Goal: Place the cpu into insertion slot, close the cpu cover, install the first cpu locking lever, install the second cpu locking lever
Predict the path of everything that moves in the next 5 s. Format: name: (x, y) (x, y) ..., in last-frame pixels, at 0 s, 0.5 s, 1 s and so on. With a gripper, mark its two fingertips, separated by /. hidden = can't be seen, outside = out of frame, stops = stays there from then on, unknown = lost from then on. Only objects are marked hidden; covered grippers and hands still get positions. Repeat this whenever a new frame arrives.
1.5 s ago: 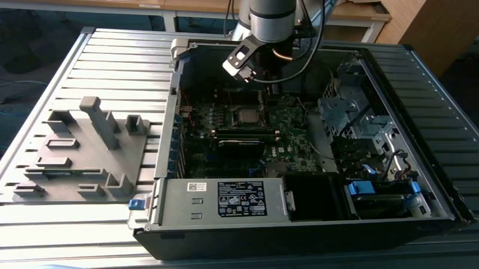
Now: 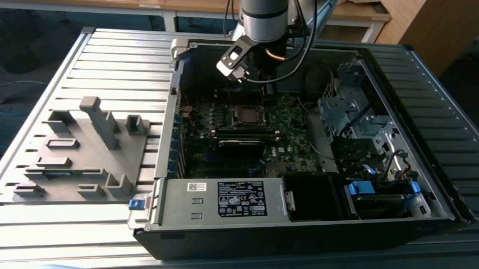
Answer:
gripper: (268, 106)/(268, 105) (268, 106)/(268, 106) (265, 107)/(265, 106) (261, 108)/(261, 108) (257, 108)/(257, 108) stops

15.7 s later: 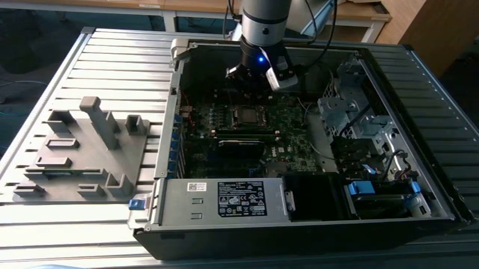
gripper: (253, 105)/(253, 105) (253, 105)/(253, 105) (253, 105)/(253, 105) (253, 105)/(253, 105) (253, 106)/(253, 106) (252, 107)/(252, 107) (249, 108)/(249, 108) (246, 110)/(246, 110) (243, 112)/(243, 112) stops

